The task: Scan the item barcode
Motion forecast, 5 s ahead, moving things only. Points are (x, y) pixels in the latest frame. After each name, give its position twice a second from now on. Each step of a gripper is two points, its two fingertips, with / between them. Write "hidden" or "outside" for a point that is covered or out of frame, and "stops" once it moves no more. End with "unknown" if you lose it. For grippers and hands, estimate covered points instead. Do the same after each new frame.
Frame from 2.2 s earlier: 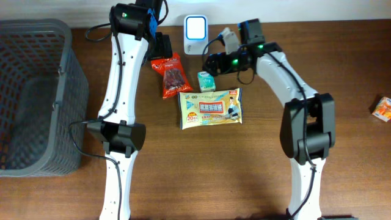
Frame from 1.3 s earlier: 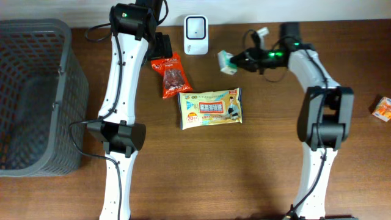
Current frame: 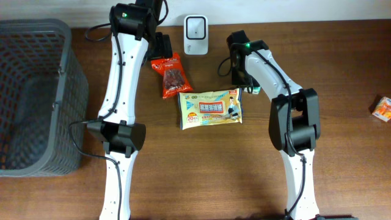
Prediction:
small green tissue pack: (252, 85) (255, 71) (260, 69) (267, 74) (272, 78) (226, 38) hidden hidden (373, 96) (374, 99) (374, 103)
robot's right gripper: (244, 84)/(254, 84) (242, 69)/(242, 69) (284, 78)/(288, 81) (289, 74)/(295, 77) (272, 79)/(275, 80) (227, 35)/(227, 35) (211, 20)/(211, 20) (316, 39)/(316, 39) (377, 102)/(388, 113) (363, 44)/(382, 63) (210, 94)/(226, 83)

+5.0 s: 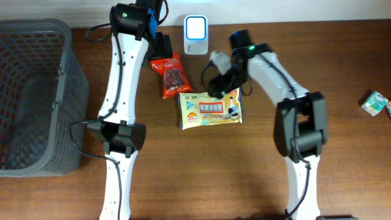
yellow wet wipes pack: (211, 108) (236, 97) (258, 94) (239, 91) (228, 97) (226, 93) (225, 80) (217, 58) (205, 29) (213, 20) (222, 15)
robot's right gripper: (210, 94)/(226, 83) (235, 92)/(259, 89) (243, 96)/(263, 89) (248, 96)/(248, 96) (230, 89)/(230, 89) (215, 120)/(215, 120) (212, 120)/(213, 120) (212, 37)/(213, 37) (206, 37)/(206, 37) (215, 27)/(215, 27) (211, 25)/(211, 25)

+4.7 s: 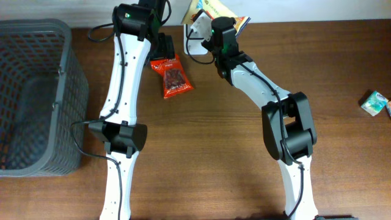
yellow wet wipes pack: (216, 16) (225, 14) (225, 17) (213, 28) (283, 23) (348, 62) (373, 77) stops
red snack bag: (172, 76) (172, 76) (172, 76) (172, 76) (172, 76) (172, 76) (172, 76) (172, 76) (194, 83) (230, 95) (240, 98)
robot's left gripper: (135, 60)/(165, 56) (135, 60)/(165, 56) (135, 60)/(165, 56) (135, 60)/(165, 56) (135, 60)/(165, 56) (135, 60)/(165, 56) (135, 60)/(165, 56) (152, 62)/(181, 56) (164, 86)/(184, 82) (235, 94)/(252, 92) (140, 71)/(169, 66)
robot's right gripper: (213, 23)/(213, 23) (213, 35)/(213, 35) (213, 35)/(213, 35) (213, 39)/(213, 39) (290, 24)/(290, 24) (364, 66)/(389, 83) (260, 62)/(281, 70) (264, 63)/(288, 70) stops

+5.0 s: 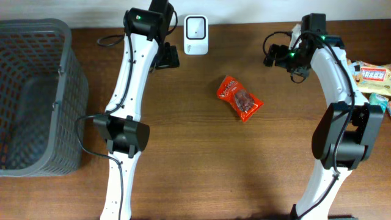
red snack bag: (240, 98) (244, 95) (248, 91) (252, 87) (254, 87) (258, 89) (236, 84) (217, 74) (210, 71) (228, 77) (237, 81)
robot's left gripper: (140, 71)/(169, 66) (126, 76)/(154, 73) stops
robot's right gripper: (264, 60)/(288, 67) (240, 78)/(260, 95) (228, 93)/(241, 115) (249, 92)/(274, 102) (253, 75)/(271, 93) (253, 85)/(264, 96) (223, 89)/(228, 96) (217, 75)/(221, 79) (210, 54)/(222, 61) (228, 81)/(247, 86) (229, 72)/(247, 66)

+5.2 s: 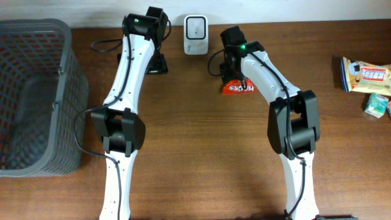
red snack bag: (238, 82) (243, 78) (208, 51) (193, 34) (357, 58) (377, 92) stops
robot's right gripper: (229, 76)/(249, 72) (242, 77)/(248, 76) (209, 27)/(211, 27) (198, 37)/(200, 36) (360, 56)/(364, 58) (366, 66)/(389, 84) (322, 52)/(357, 66) (303, 116)/(342, 122) (281, 149)/(314, 153) (260, 136)/(291, 122) (262, 136)/(295, 123)

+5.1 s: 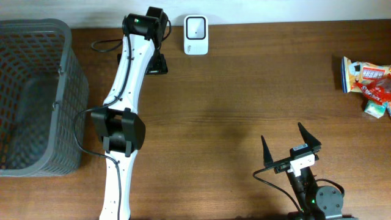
robot's left gripper: (126, 77)/(154, 74) (126, 77)/(154, 74) (126, 77)/(154, 74) (126, 77)/(154, 74) (126, 77)/(154, 74) (126, 77)/(154, 74) (126, 77)/(154, 74) (126, 77)/(154, 74) (145, 73)/(174, 69) (124, 119)/(157, 121) (122, 135)/(153, 143)
robot's right gripper: (263, 135)/(296, 123) (264, 134)/(298, 123) (262, 138)/(293, 128) (260, 139)/(291, 129) (261, 139)/(291, 129) (276, 133)/(309, 130) stops

